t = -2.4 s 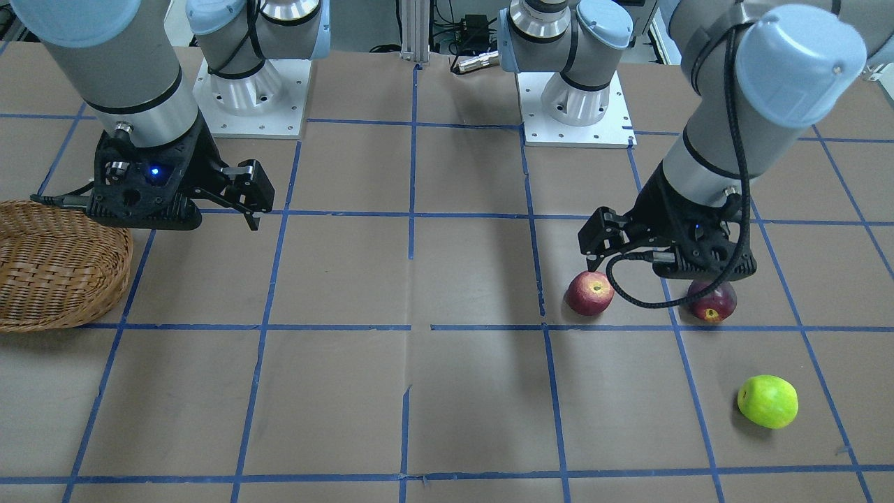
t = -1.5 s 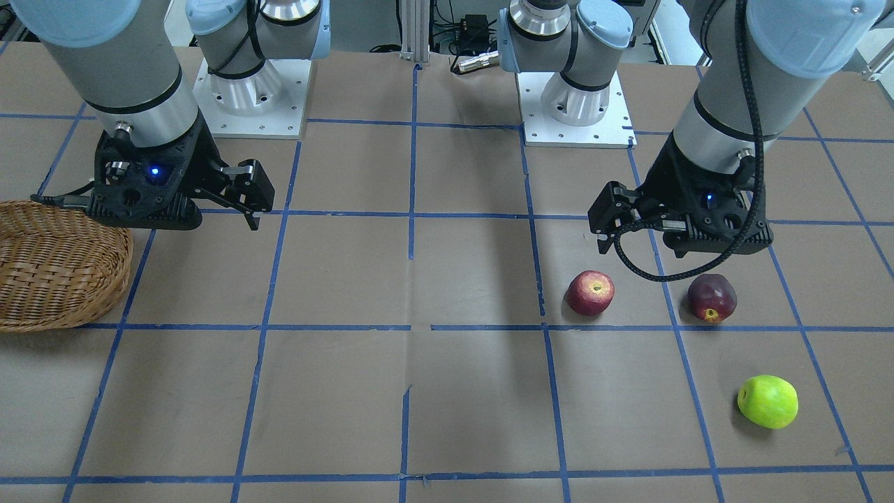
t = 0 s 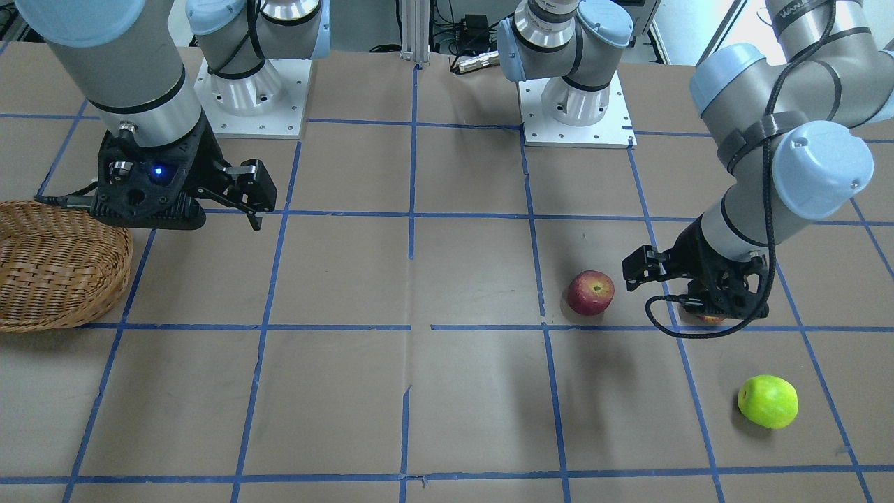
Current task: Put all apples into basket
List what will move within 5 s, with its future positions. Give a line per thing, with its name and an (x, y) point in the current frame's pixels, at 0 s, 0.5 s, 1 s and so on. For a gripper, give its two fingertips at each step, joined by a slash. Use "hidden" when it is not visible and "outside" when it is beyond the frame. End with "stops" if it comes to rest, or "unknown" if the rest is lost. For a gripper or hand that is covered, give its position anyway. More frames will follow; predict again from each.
red apple: (590, 293) (590, 293) (590, 293) (588, 296) (585, 303) (581, 311) (545, 327) (455, 358) (431, 380) (415, 394) (415, 394)
robot's left gripper: (686, 290)/(630, 286) (667, 288)/(615, 287) (640, 291)/(592, 290) (619, 291)/(575, 291) (614, 289)/(571, 291) (614, 305)/(581, 309) (574, 326)/(541, 332) (471, 358)/(433, 365) (446, 366)/(400, 379) (496, 371)/(440, 380) (650, 330)/(593, 333)
robot's right gripper: (257, 226)/(182, 223) (257, 226)/(182, 223) (257, 226)/(182, 223) (257, 226)/(182, 223) (257, 226)/(182, 223) (257, 227)/(182, 224) (252, 228)/(178, 224) (247, 226)/(170, 221) (242, 232)/(165, 224) (259, 316)/(189, 303) (372, 376)/(310, 370)

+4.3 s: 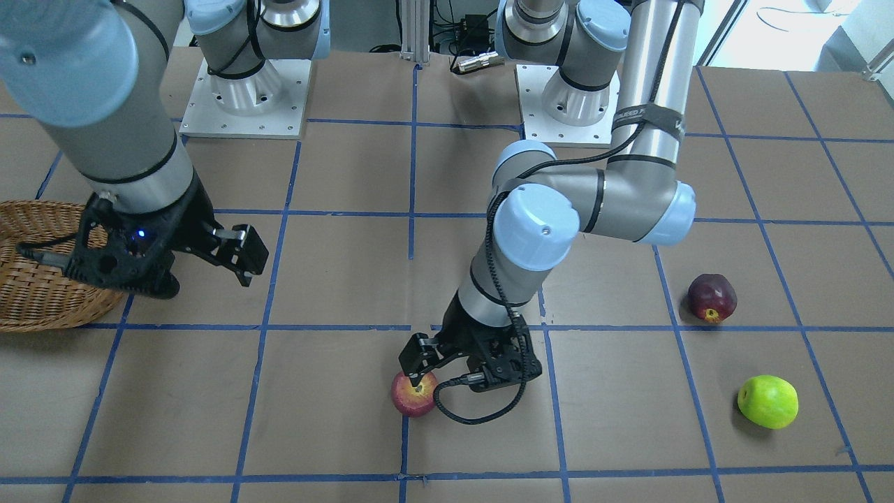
red apple: (415, 394) (415, 394) (415, 394) (413, 395) (408, 396) hidden hidden hidden hidden (1, 284) (1, 284)
dark purple-red apple: (711, 299) (711, 299) (711, 299) (711, 299) (711, 299) (699, 301) (681, 305) (663, 309) (539, 333) (438, 350) (406, 348)
robot's left gripper: (467, 369)/(414, 381) (594, 351)/(537, 355) (732, 297)/(677, 299) (777, 280)/(728, 272) (763, 283)/(717, 273) (735, 296)/(691, 286) (734, 307)/(694, 298) (689, 310)/(651, 307) (537, 322)/(500, 331) (447, 342)/(409, 358) (449, 341)/(403, 356)
robot's right gripper: (246, 277)/(174, 263) (334, 371)/(270, 364) (422, 374)/(364, 369) (440, 389)/(385, 386) (438, 401)/(389, 399) (358, 393)/(309, 389) (135, 357)/(84, 355) (12, 308)/outside outside outside (83, 276)/(16, 292)

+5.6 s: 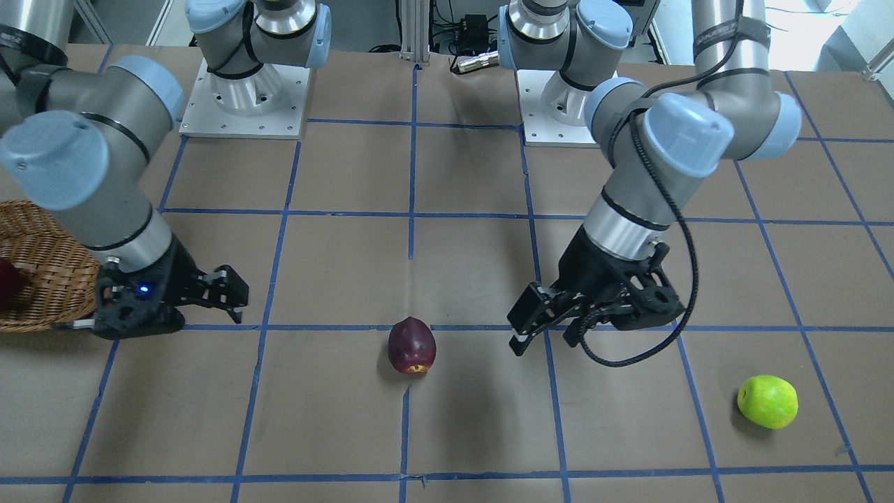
dark purple-red apple: (411, 347) (411, 347) (409, 349) (407, 353) (311, 342) (178, 314) (43, 279) (19, 283) (28, 296) stops
green apple: (767, 401) (767, 401) (767, 401) (767, 401) (767, 401) (718, 408) (644, 418) (528, 399) (416, 374) stops
robot's left gripper: (569, 344)/(519, 352) (750, 325)/(699, 325) (858, 356)/(794, 346) (828, 401)/(770, 384) (801, 407)/(748, 388) (802, 407)/(760, 395) (706, 412)/(661, 410) (517, 408)/(473, 412) (439, 368)/(396, 371) (526, 385)/(465, 385) (676, 290)/(604, 290)
robot's right gripper: (240, 319)/(177, 327) (399, 337)/(339, 339) (436, 348)/(382, 352) (429, 361)/(382, 366) (361, 353)/(314, 357) (146, 342)/(94, 344) (49, 287)/(0, 293) (41, 271)/outside (52, 257)/outside (143, 282)/(78, 294) (317, 346)/(256, 349)

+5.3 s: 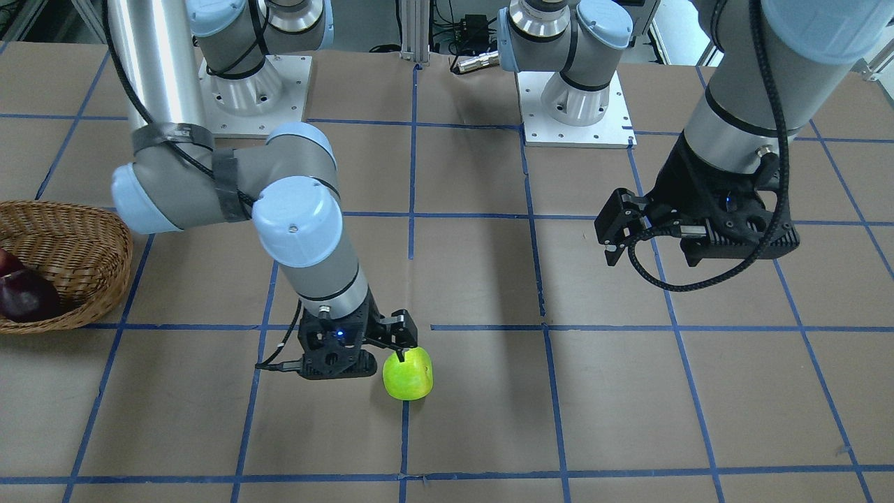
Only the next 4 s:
dark purple-red apple: (28, 296) (28, 296) (28, 296) (28, 296) (28, 296) (28, 295) (33, 281) (35, 274) (35, 274)
green apple: (408, 374) (396, 373) (383, 371) (284, 331) (166, 284) (65, 245) (80, 260) (88, 267) (88, 267)
robot's left gripper: (684, 263)/(611, 263) (675, 246)/(604, 245) (668, 226)/(600, 228) (667, 225)/(599, 229) (668, 227)/(600, 232) (665, 227)/(598, 231) (653, 212)/(588, 215) (645, 207)/(582, 211) (660, 222)/(593, 225)
robot's right gripper: (394, 357)/(336, 361) (424, 372)/(371, 376) (414, 376)/(371, 381) (273, 326)/(226, 325) (130, 270)/(82, 271) (85, 245)/(37, 248) (67, 218)/(7, 226) (52, 169)/outside (177, 163)/(100, 166)

